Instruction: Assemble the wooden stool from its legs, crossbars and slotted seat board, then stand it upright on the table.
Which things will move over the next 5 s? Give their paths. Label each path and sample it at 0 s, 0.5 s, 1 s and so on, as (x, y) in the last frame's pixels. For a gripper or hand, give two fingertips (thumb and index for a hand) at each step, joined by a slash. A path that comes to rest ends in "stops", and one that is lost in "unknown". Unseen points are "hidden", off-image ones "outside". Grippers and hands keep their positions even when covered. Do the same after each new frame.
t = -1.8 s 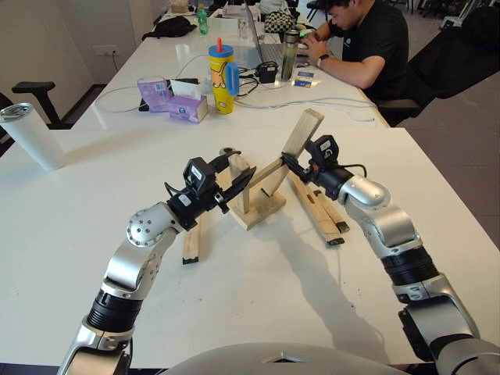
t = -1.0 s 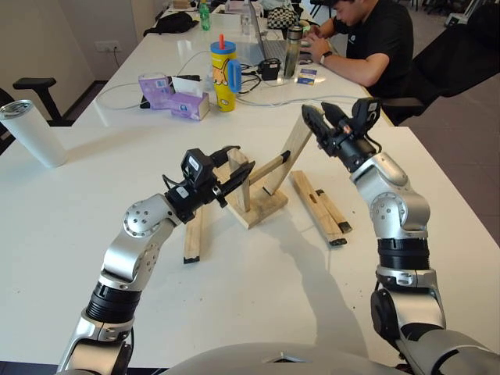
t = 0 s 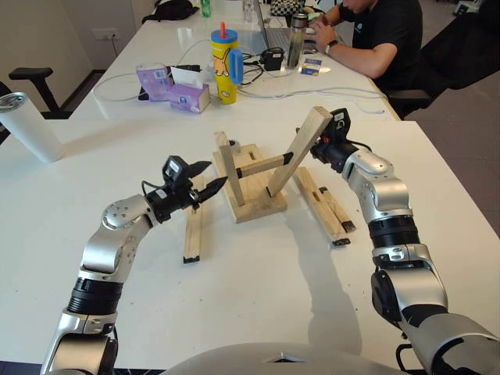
slotted wooden seat board: (250, 182) (252, 181) (253, 181) (253, 182) (252, 183) (254, 181) (254, 179) (254, 176) (253, 175) (245, 177) (235, 203)
wooden stool leg: (230, 169) (225, 167) (222, 167) (221, 169) (221, 170) (222, 167) (222, 165) (222, 165) (221, 161) (209, 160) (197, 160)
wooden stool leg: (299, 152) (299, 157) (298, 162) (295, 166) (293, 169) (296, 166) (298, 164) (297, 163) (294, 159) (281, 164) (222, 188)
short wooden crossbar: (264, 165) (261, 168) (259, 171) (257, 173) (256, 175) (258, 173) (259, 171) (258, 170) (257, 166) (245, 167) (213, 179)
wooden stool leg: (193, 220) (193, 220) (193, 220) (193, 220) (193, 220) (193, 220) (193, 220) (193, 220) (193, 220) (192, 220) (175, 221)
left gripper: (211, 162)/(228, 177) (192, 169)/(210, 181) (187, 162)/(205, 171) (202, 136)/(221, 139) (218, 110)/(237, 108) (196, 82)/(211, 78) (183, 72)/(194, 68) (200, 90)/(209, 86) (178, 70)/(189, 66) (154, 94)/(167, 91) (151, 144)/(170, 140)
right gripper: (297, 129)/(314, 123) (310, 123)/(327, 116) (314, 115)/(332, 108) (305, 104)/(323, 99) (296, 94)/(314, 89) outside outside (305, 96)/(319, 95) (320, 66)/(331, 68) (314, 106)/(323, 100) (240, 185)/(249, 169)
hand on the left: (313, 19)/(307, 23) (314, 18)/(308, 22) (313, 19)/(307, 24) (310, 25)/(304, 29) (308, 30)/(301, 35) (312, 23)/(304, 28) (312, 18)/(305, 22) (305, 19)/(299, 24) (310, 17)/(303, 22) stops
hand on the right: (318, 23)/(309, 26) (318, 22)/(310, 24) (317, 24)/(310, 26) (314, 29)/(306, 31) (311, 35)/(302, 37) (316, 29)/(307, 31) (317, 24)/(309, 27) (309, 26)/(301, 29) (312, 23)/(304, 26) stops

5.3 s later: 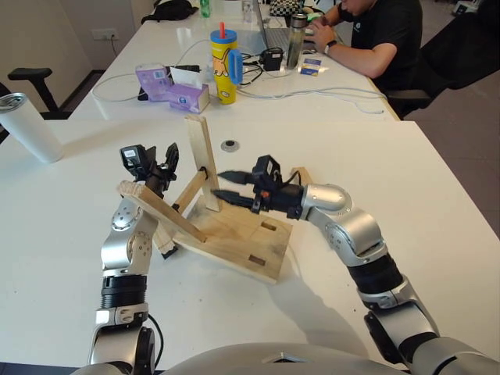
slotted wooden seat board: (234, 237) (233, 238) (232, 239) (231, 230) (243, 192) (245, 181) stops
wooden stool leg: (204, 162) (204, 163) (205, 163) (208, 153) (250, 121) (255, 111) stops
wooden stool leg: (162, 212) (161, 211) (159, 211) (163, 195) (197, 136) (202, 121) stops
short wooden crossbar: (190, 191) (190, 191) (190, 191) (192, 179) (225, 133) (229, 121) stops
short wooden crossbar: (336, 209) (336, 209) (336, 209) (336, 209) hidden hidden hidden (336, 209) (336, 209) (333, 208) (326, 173)
left gripper: (155, 146)/(175, 142) (149, 143)/(170, 142) (143, 140)/(166, 141) (149, 142)/(172, 143) (136, 138)/(160, 137) (134, 138)/(157, 137) (136, 142)/(160, 141) (140, 147)/(163, 146) (143, 150)/(166, 150) (144, 150)/(167, 151) (159, 148)/(180, 148)
right gripper: (211, 191)/(218, 174) (236, 209)/(242, 194) (261, 227)/(266, 214) (259, 219)/(265, 209) (265, 194)/(275, 190) (268, 168)/(279, 165) (286, 168)/(299, 163) (316, 184)/(330, 176) (330, 206)/(345, 198) (329, 211)/(341, 203) (322, 178)/(334, 170)
hand on the left: (314, 17)/(307, 22) (313, 17)/(307, 22) (312, 17)/(306, 22) (311, 16)/(305, 20) (307, 14)/(301, 12) (307, 14)/(302, 11) (308, 15)/(303, 11) (309, 15)/(303, 11) (312, 19)/(305, 22) stops

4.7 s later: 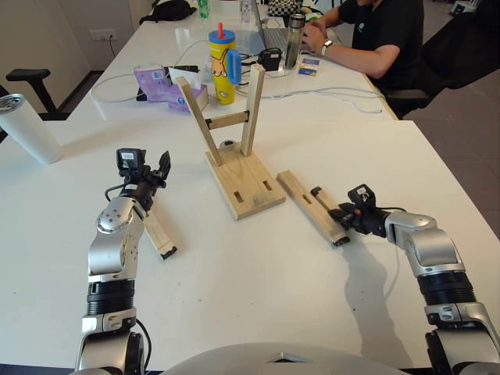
wooden stool leg: (151, 221) (151, 221) (151, 221) (151, 221) (151, 221) (151, 221) (151, 221) (151, 221) (151, 221) (148, 220) (141, 218)
short wooden crossbar: (331, 208) (322, 149) (297, 125) (255, 148) (243, 156) (239, 159) (190, 161) (130, 175) (116, 199) stops
left gripper: (145, 150)/(168, 151) (168, 146)/(188, 146) (198, 143)/(214, 141) (228, 140)/(240, 138) (221, 130)/(232, 135) (215, 134)/(225, 133) (164, 137)/(174, 136) (99, 155)/(111, 155) (82, 182)/(94, 181) (93, 184)/(104, 184) (97, 178)/(106, 178)
right gripper: (328, 213)/(339, 205) (317, 155)/(330, 147) (292, 133)/(305, 123) (253, 159)/(262, 145) (242, 166)/(252, 152) (240, 171)/(250, 155) (278, 158)/(292, 148) (317, 148)/(335, 145) (317, 153)/(335, 150) stops

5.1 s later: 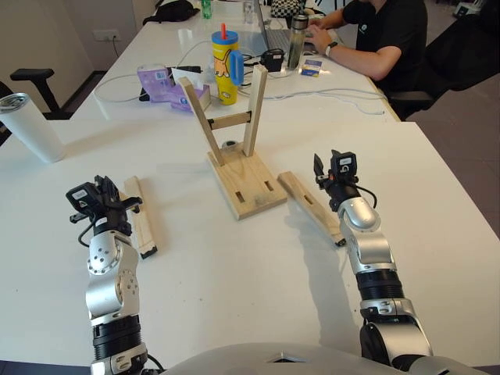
wooden stool leg: (140, 217) (159, 213) (159, 213) (159, 213) (159, 213) (159, 213) (159, 213) (161, 211) (162, 210) (194, 188) (232, 176)
short wooden crossbar: (119, 198) (148, 189) (151, 187) (152, 188) (152, 188) (150, 188) (148, 187) (152, 187) (155, 186) (181, 170) (214, 162)
left gripper: (98, 177)/(107, 177) (137, 167)/(147, 170) (125, 109)/(139, 109) (138, 121)/(149, 120) (151, 133)/(159, 130) (145, 171)/(159, 170) (140, 209)/(159, 210) (143, 212)/(162, 214) (145, 215)/(166, 218) (177, 195)/(195, 203) (212, 185)/(229, 197)
right gripper: (315, 153)/(332, 150) (315, 153)/(332, 150) (314, 152)/(332, 149) (313, 152)/(330, 148) (312, 151)/(329, 146) (311, 154)/(328, 149) (310, 156)/(327, 152) (309, 156)/(326, 152) (307, 156)/(324, 152) (282, 156)/(295, 154) (254, 149)/(261, 154)
hand on the left: (315, 20)/(309, 25) (315, 20)/(309, 24) (315, 20)/(309, 24) (312, 19)/(305, 18) (309, 19)/(302, 12) stops

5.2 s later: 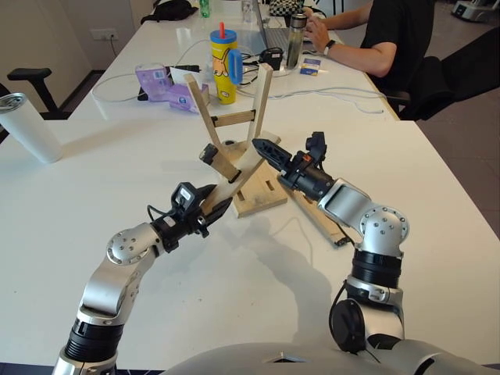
wooden stool leg: (237, 177) (241, 174) (244, 173) (256, 171) (294, 145) (302, 134) (303, 140) (297, 149) stops
short wooden crossbar: (220, 163) (222, 164) (223, 164) (233, 162) (266, 140) (270, 139) (271, 145) (266, 159) stops
left gripper: (216, 185)/(233, 198) (219, 184)/(236, 197) (222, 183)/(238, 196) (203, 169)/(224, 184) (180, 159)/(203, 169) (164, 158)/(188, 163) (162, 159)/(186, 163) (162, 159)/(187, 163) (162, 160)/(187, 163) (163, 160)/(187, 165) (168, 165)/(192, 170)
right gripper: (252, 140)/(260, 148) (255, 138)/(261, 145) (257, 136)/(262, 143) (269, 134)/(274, 140) (306, 110)/(314, 113) (307, 99)/(316, 101) (307, 107)/(317, 109) (298, 120)/(310, 121) (311, 96)/(326, 97) (347, 118)/(363, 115) (310, 183)/(327, 178)

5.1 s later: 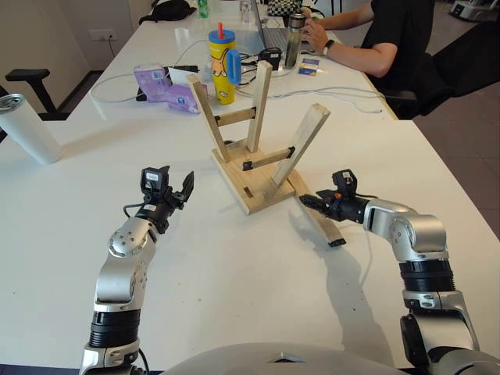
wooden stool leg: (316, 208) (316, 208) (331, 180) (326, 81) (247, 83) (229, 127) (226, 139) (223, 151) (219, 153) (206, 150) (203, 143)
left gripper: (170, 166)/(193, 171) (170, 170)/(194, 174) (171, 170)/(195, 174) (178, 153)/(195, 154) (193, 126)/(201, 122) (195, 115)/(205, 110) (191, 114)/(201, 108) (187, 112)/(197, 107) (182, 115)/(190, 110) (166, 114)/(175, 110) (159, 108)/(167, 103)
right gripper: (299, 198)/(316, 192) (302, 208)/(319, 200) (320, 182)/(337, 178) (321, 98)/(345, 88) (249, 111)/(275, 90) (226, 147)/(248, 127) (226, 159)/(243, 137) (225, 170)/(238, 147) (234, 152)/(249, 127) (278, 113)/(298, 97) (298, 99)/(321, 89)
hand on the left: (308, 16)/(302, 10) (308, 16)/(302, 10) (308, 16)/(302, 10) (309, 16)/(303, 10) (310, 16)/(304, 10) (310, 17)/(303, 13) (310, 19)/(304, 19) (310, 21)/(304, 25) stops
hand on the right: (313, 22)/(305, 21) (313, 22)/(305, 21) (313, 23)/(305, 22) (314, 23)/(305, 22) (315, 25)/(305, 27) (314, 30)/(304, 35) stops

